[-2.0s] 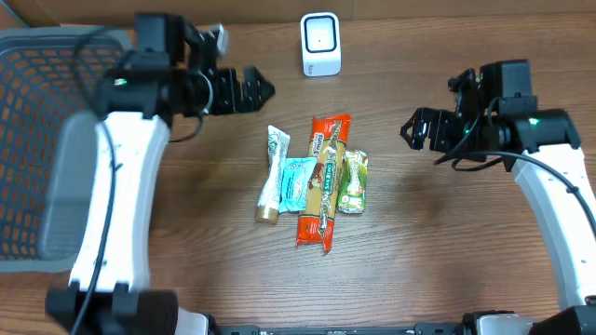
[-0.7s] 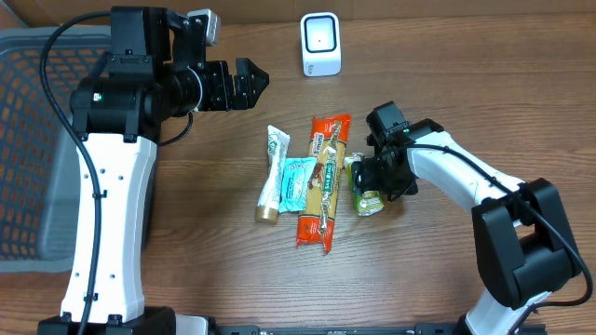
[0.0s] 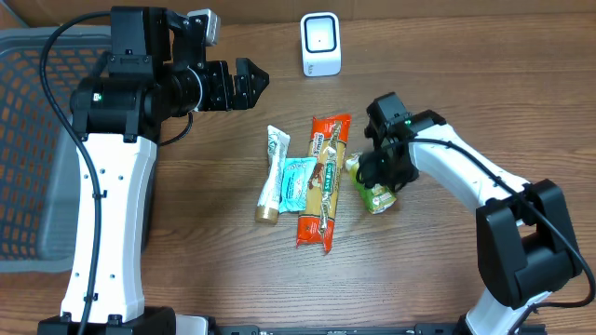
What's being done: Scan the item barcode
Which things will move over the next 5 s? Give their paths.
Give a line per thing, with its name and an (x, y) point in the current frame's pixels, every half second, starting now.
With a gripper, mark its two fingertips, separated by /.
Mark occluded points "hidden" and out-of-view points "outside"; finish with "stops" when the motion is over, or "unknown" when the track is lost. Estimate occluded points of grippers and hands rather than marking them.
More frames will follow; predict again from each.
green snack packet: (371, 183) (373, 181) (384, 182) (408, 187) (428, 188) (429, 182) (425, 186) (425, 188) (424, 189) (413, 188) (398, 183)
robot's right gripper: (366, 183)/(389, 179) (368, 177)/(389, 173) (371, 175)/(382, 174) (372, 175)/(379, 174) (436, 180)/(436, 180) (439, 175)/(439, 175) (401, 183)/(418, 182) (371, 155)/(403, 156) (456, 174)/(486, 185) (424, 204)/(448, 212) (376, 192)/(400, 196)

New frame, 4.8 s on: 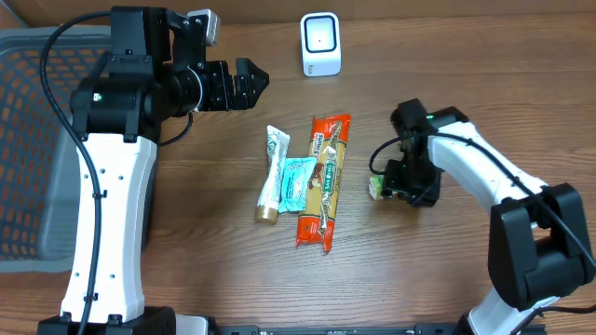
green snack packet: (400, 186) (395, 178) (396, 179) (397, 181) (398, 187) (398, 187) (398, 182) (399, 178) (400, 174) (401, 171) (401, 167)
robot's right gripper: (388, 200)/(413, 205) (376, 165)/(402, 166) (385, 155)/(414, 151) (393, 189)/(413, 190) (394, 197)/(413, 198) (386, 159)/(417, 155) (393, 192)/(414, 176) (398, 183)/(409, 178) (395, 175)/(413, 179) (392, 185)/(413, 190) (395, 189)/(405, 191)

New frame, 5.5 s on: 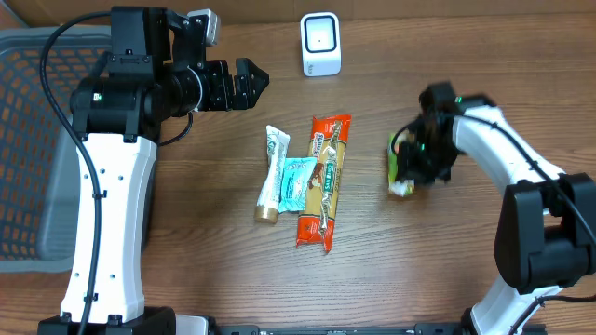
green snack packet: (401, 165) (378, 104) (371, 100) (373, 101) (375, 103) (376, 103) (388, 81) (414, 29) hidden hidden hidden
robot's left gripper: (218, 82)/(264, 80) (218, 82)/(264, 79) (218, 82)/(264, 79) (214, 81)/(262, 79) (128, 109)/(184, 102) (123, 106)/(179, 103) stops
robot's right gripper: (400, 183)/(404, 184) (375, 125)/(378, 126) (370, 125)/(372, 126) (371, 125)/(374, 126) (373, 126)/(375, 127) (375, 125)/(377, 125) (379, 117)/(382, 118) (425, 42)/(430, 43) outside (358, 29)/(362, 26) (350, 27)/(353, 24)

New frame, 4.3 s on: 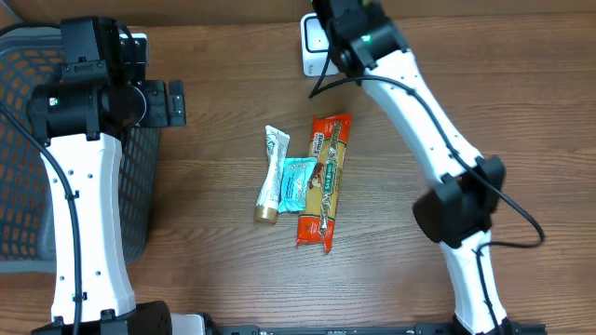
green snack packet: hidden hidden hidden (339, 20) (353, 22) (420, 51) (501, 134) (508, 154) stops
robot's right gripper: (364, 20)/(369, 19) (350, 23)/(353, 20) (352, 35)/(355, 32) (357, 33)/(360, 30) (349, 53)/(352, 50) (440, 62)/(445, 63) (494, 144)/(496, 148) (494, 140)/(513, 173) (474, 99)/(512, 130) (359, 141)/(403, 151) (305, 185)/(348, 186)

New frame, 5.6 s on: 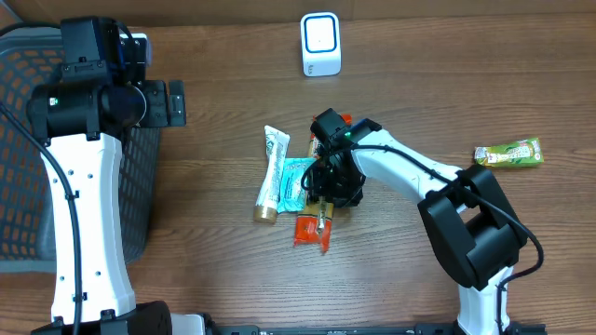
orange spaghetti pack: (321, 182) (312, 181) (399, 168) (395, 176) (395, 177) (395, 177) (395, 177) (394, 177) (396, 177) (404, 173) (383, 180)
robot's right gripper: (309, 205)/(332, 207) (315, 204)/(317, 204) (397, 196)/(400, 196) (394, 200)/(406, 197) (353, 219)/(373, 213) (358, 175)/(393, 175) (384, 161)/(420, 167) (382, 170)/(410, 174) (389, 176)/(395, 177) (415, 163)/(420, 163) (381, 175)/(390, 174)

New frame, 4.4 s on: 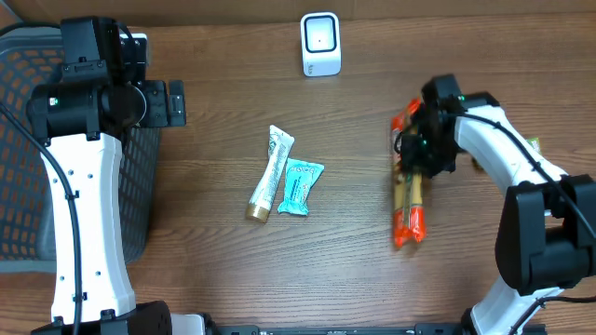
orange spaghetti pack: (409, 172) (387, 178) (362, 185) (349, 189) (347, 190) (365, 184) (392, 152) (406, 129) (397, 129) (388, 128) (385, 134)
robot's right gripper: (407, 170)/(412, 170) (388, 169)/(393, 169) (352, 183)/(364, 182) (322, 180)/(352, 174) (310, 220)/(337, 214) (337, 239)/(366, 231) (384, 163)/(417, 155) (373, 126)/(405, 131) (372, 115)/(394, 147) (355, 144)/(374, 155) (372, 190)/(395, 184)

